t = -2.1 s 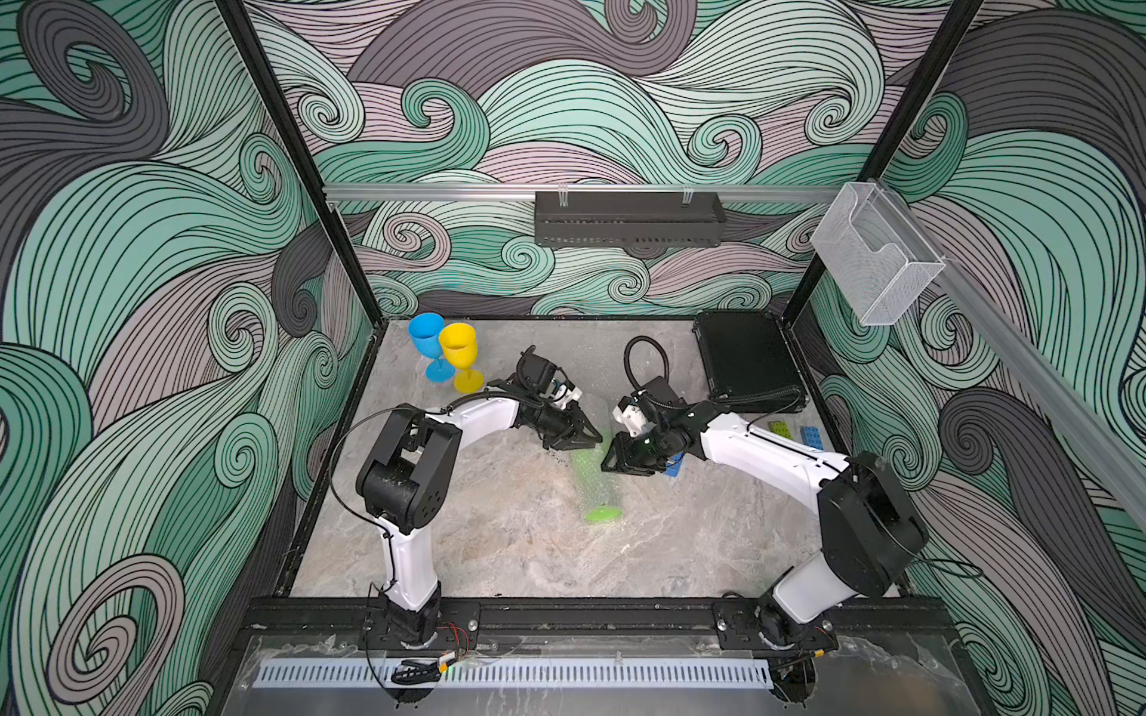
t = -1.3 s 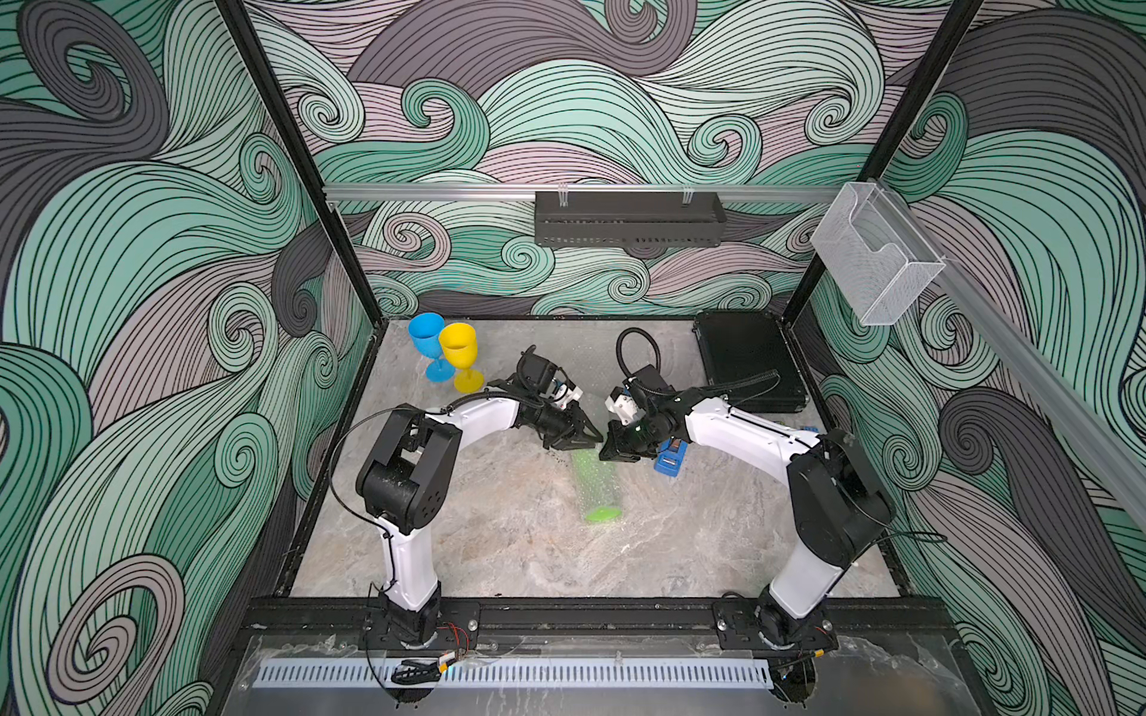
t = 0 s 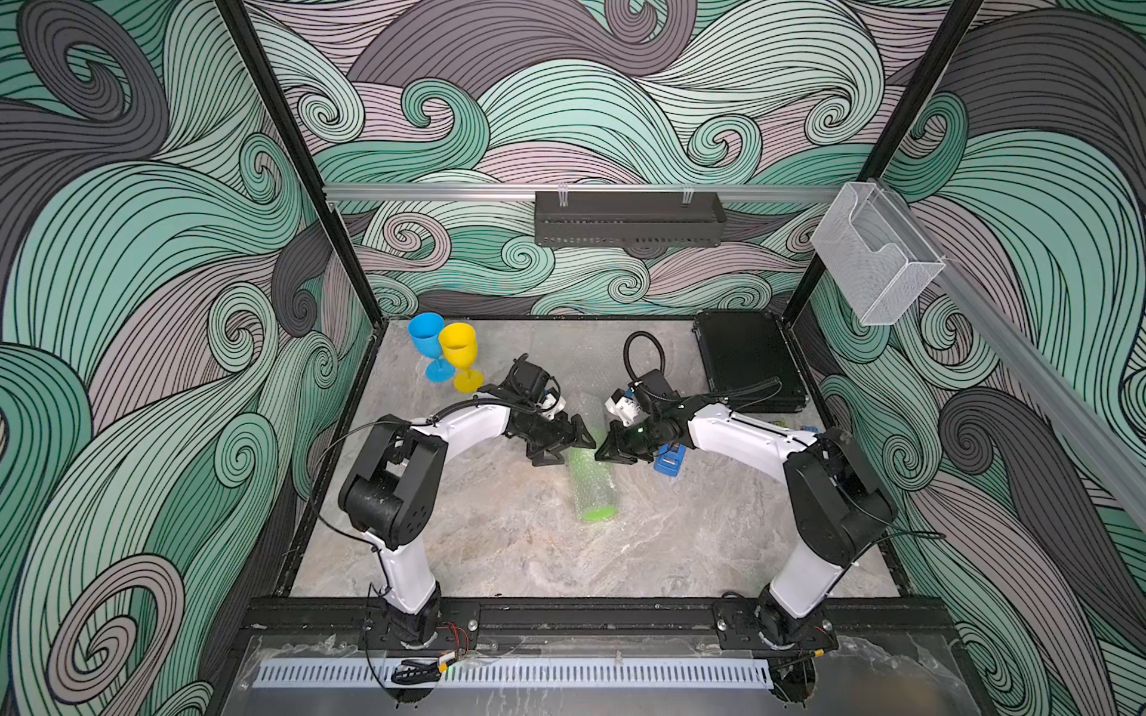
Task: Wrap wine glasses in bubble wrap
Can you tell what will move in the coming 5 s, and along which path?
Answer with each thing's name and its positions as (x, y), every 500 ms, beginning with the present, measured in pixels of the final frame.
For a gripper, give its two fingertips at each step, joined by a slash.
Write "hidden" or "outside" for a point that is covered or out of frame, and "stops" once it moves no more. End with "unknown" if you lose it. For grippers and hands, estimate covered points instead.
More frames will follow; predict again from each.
robot's right gripper: (597, 458)/(598, 458) (597, 459)/(597, 459) (604, 461)/(613, 464) (614, 461)/(631, 467) (668, 445)/(679, 454) stops

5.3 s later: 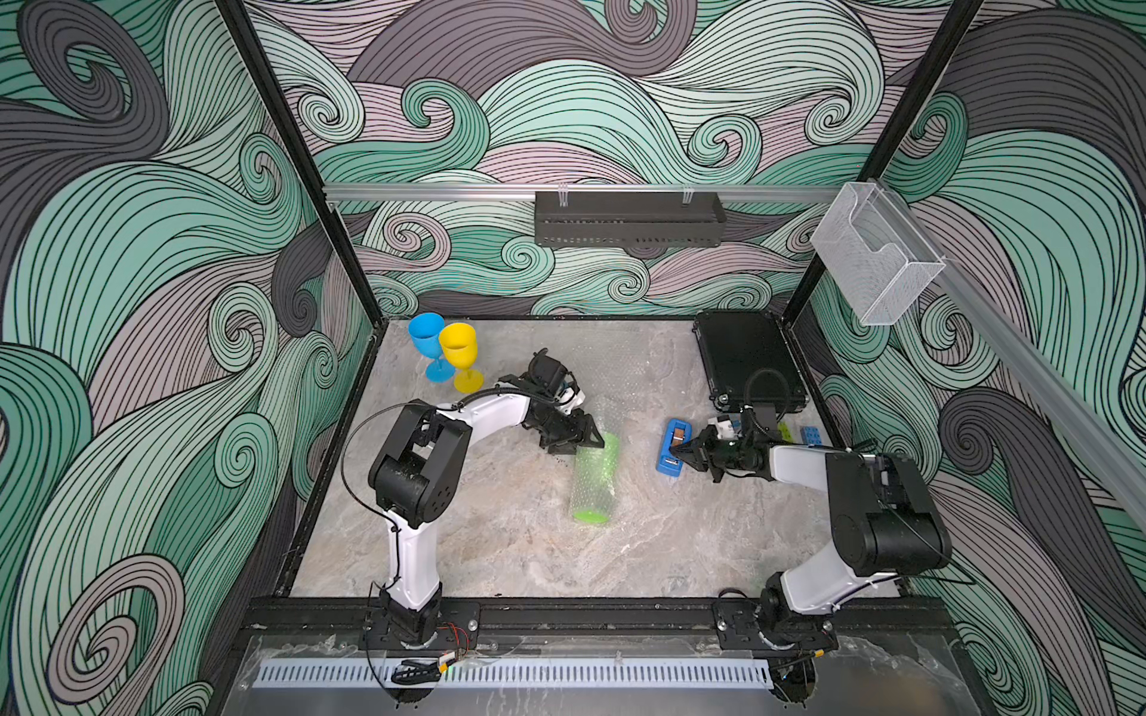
robot's right gripper: (672, 450)/(672, 451) (672, 446)/(672, 446) (672, 439)/(672, 440) (673, 429)/(673, 430) (674, 425)/(674, 426) (674, 421)/(674, 422) (674, 421)/(674, 422) (678, 409)/(678, 410) (667, 445)/(667, 446) (662, 457)/(662, 458) (659, 464)/(659, 465)

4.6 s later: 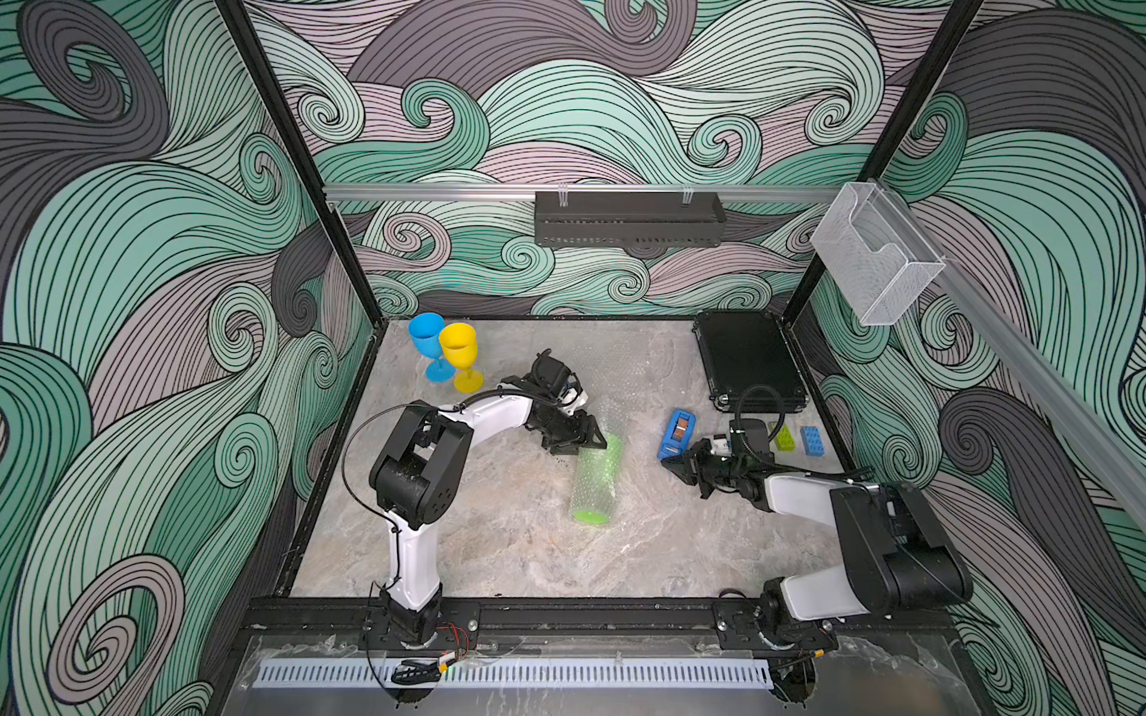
robot's right gripper: (662, 462)/(662, 463) (660, 465)/(660, 466) (663, 476)/(663, 477) (669, 483)/(670, 484) (640, 469)/(640, 469) (609, 473)/(610, 473) (606, 471)/(606, 471) (606, 470)/(607, 470) stops

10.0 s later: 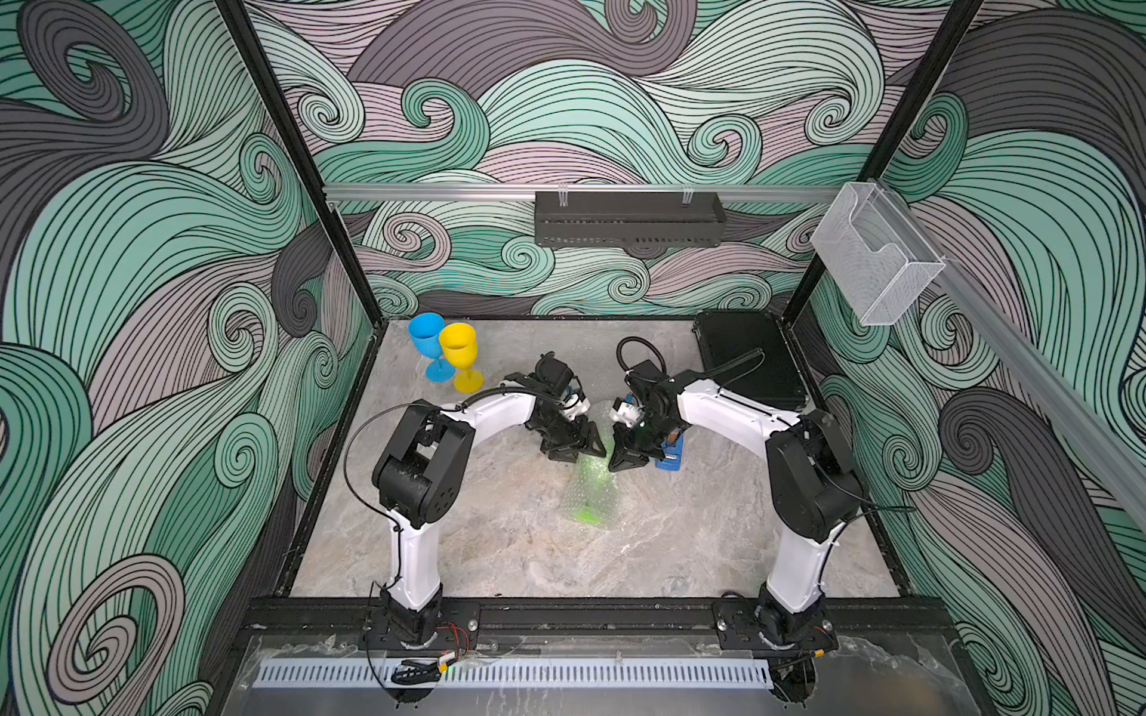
robot's left gripper: (582, 461)/(604, 456) (582, 461)/(604, 456) (581, 461)/(604, 456) (582, 461)/(604, 456) (581, 462)/(604, 457) (581, 447)/(614, 438) (561, 455)/(594, 444) (555, 459)/(586, 451) (551, 473)/(582, 472) stops
robot's right gripper: (610, 469)/(612, 469) (612, 475)/(614, 475) (612, 480)/(613, 480) (605, 466)/(606, 467) (599, 471)/(601, 472) (626, 460)/(642, 465) (609, 444)/(635, 453) (604, 425)/(627, 426) (602, 446)/(621, 445) stops

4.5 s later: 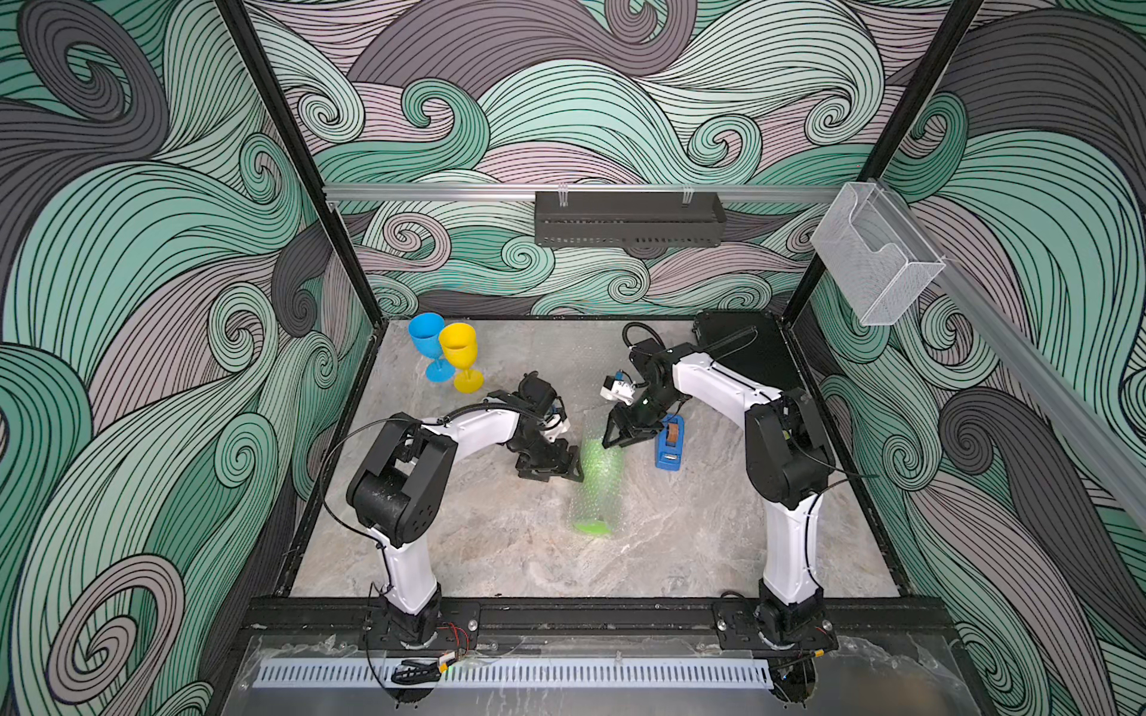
green wine glass in bubble wrap: (600, 483) (601, 486) (601, 488) (602, 490) (601, 491) (600, 492) (599, 501) (596, 502) (577, 446) (572, 437) (570, 439)
robot's left gripper: (551, 479)/(582, 478) (550, 481)/(582, 480) (579, 419)/(596, 428) (595, 434)/(602, 445) (609, 429)/(614, 440) (607, 446)/(611, 455) (603, 461)/(607, 466) (604, 475)/(605, 476) (585, 437)/(585, 440) (559, 446)/(559, 448) (560, 453)/(560, 455)
robot's right gripper: (604, 447)/(618, 446) (600, 447)/(617, 447) (628, 470)/(654, 473) (613, 493)/(637, 497) (615, 544)/(624, 541) (610, 552)/(635, 544) (609, 541)/(635, 532) (621, 528)/(647, 520) (648, 487)/(686, 482) (651, 462)/(691, 462) (587, 423)/(618, 424)

